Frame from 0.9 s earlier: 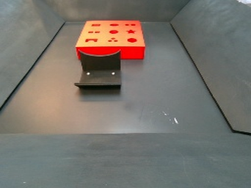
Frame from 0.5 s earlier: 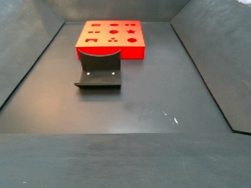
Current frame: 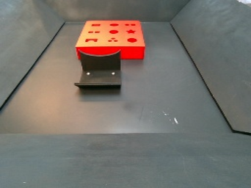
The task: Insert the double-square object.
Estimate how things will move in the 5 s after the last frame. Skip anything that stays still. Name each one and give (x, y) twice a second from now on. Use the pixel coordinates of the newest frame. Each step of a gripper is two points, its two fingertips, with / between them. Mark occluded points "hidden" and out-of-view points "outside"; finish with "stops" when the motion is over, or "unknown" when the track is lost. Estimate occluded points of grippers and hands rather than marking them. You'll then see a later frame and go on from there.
red double-square peg: hidden (113, 1) (108, 1) (102, 2) (100, 5) (100, 8) (97, 10) (94, 11) (95, 11) (93, 14) (88, 15)
robot gripper: outside outside outside outside outside (101, 3)/(100, 1) (97, 6)/(97, 4) (94, 7)/(94, 5) (94, 7)/(95, 5) (92, 9)/(93, 7) (87, 11)/(88, 9)

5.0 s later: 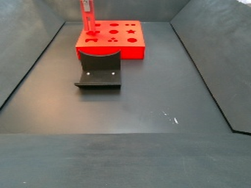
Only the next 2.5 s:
red double-square peg: (88, 15) (89, 15) (90, 17) (91, 18) (93, 23) (94, 29)
robot gripper: (87, 11)/(88, 9) (87, 11)/(89, 9) (89, 12)/(90, 10) (90, 14)/(91, 12) (92, 20)/(93, 18) (93, 27)/(94, 25)

